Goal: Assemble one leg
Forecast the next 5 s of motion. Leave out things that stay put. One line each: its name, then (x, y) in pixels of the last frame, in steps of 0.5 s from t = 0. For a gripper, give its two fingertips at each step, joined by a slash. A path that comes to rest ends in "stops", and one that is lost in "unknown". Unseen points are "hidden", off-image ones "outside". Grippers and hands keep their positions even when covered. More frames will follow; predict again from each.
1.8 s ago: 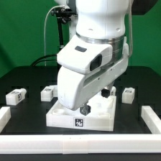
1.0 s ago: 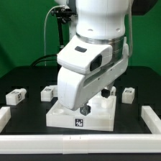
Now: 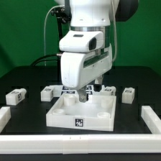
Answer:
white square tabletop: (83, 112) (83, 112) (83, 112) (83, 112) (83, 112) (84, 113) (85, 113) (92, 116) (104, 121) (117, 123) (117, 123)
gripper: (85, 101)/(96, 92) (83, 104)/(91, 94) (89, 104)/(89, 94) (84, 103)/(86, 93) (84, 105)/(86, 95) (85, 103)/(86, 96) (85, 100)/(85, 99) (85, 100)/(85, 99) (97, 106)/(97, 105) (108, 109)/(107, 108) (108, 111)/(106, 106)

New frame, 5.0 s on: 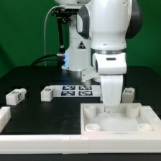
gripper: (108, 111)/(106, 106) (109, 114)/(106, 104) (106, 106)/(106, 96) (105, 95)/(108, 87) (101, 94)/(113, 87) (104, 91)/(125, 88) (114, 88)/(135, 89) (113, 88)/(134, 90) (111, 87)/(132, 88) (115, 85)/(137, 87) (117, 88)/(138, 90)

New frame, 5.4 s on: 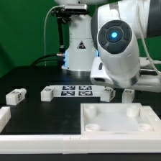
white table leg: (129, 95) (129, 95) (127, 95) (126, 95) (125, 85) (126, 82) (124, 90) (132, 78) (134, 79) (133, 85) (133, 86)
white table leg: (108, 94) (105, 93) stops
gripper: (118, 90)/(139, 92) (116, 93)/(137, 96) (119, 93)/(136, 95) (123, 94)/(132, 95) (122, 84)/(132, 85) (123, 78)/(133, 78) (119, 92)/(129, 92) (124, 79)/(135, 79) (134, 74)/(145, 72) (131, 83)/(142, 82) (127, 87)/(139, 85)

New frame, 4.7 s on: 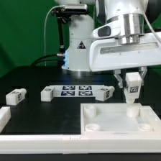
white table leg: (133, 87) (135, 87) (144, 94) (142, 101) (149, 108) (146, 111) (144, 112) stops
gripper: (127, 87)/(138, 85) (127, 87)/(138, 86) (136, 94)/(149, 93) (134, 100)/(147, 99) (141, 106)/(154, 105) (136, 113)/(149, 112) (130, 115)/(153, 113) (128, 115)/(155, 113) (129, 105)/(157, 103) (129, 108)/(157, 104) (128, 109)/(156, 102)

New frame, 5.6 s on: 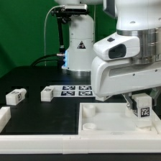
white table leg: (143, 112) (144, 113) (146, 113) (147, 113) (147, 113) (147, 113) (147, 114) stops
gripper: (135, 108)/(148, 106) (136, 108)/(151, 107) (142, 106)/(154, 110) (140, 105)/(157, 112) (133, 108)/outside (134, 110)/outside (139, 110)/(156, 106) (140, 109)/(154, 109) (141, 108)/(153, 111) (137, 106)/(158, 113) (132, 108)/outside

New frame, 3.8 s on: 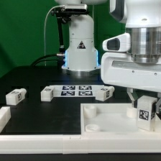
gripper: (140, 108)/(154, 111) (140, 107)/(154, 112) (133, 107)/outside (132, 111)/outside (132, 113)/(158, 107) (139, 111)/(151, 109) (140, 110)/(154, 111) (144, 108)/(155, 112) (147, 107)/(156, 113) (138, 108)/outside (136, 108)/outside

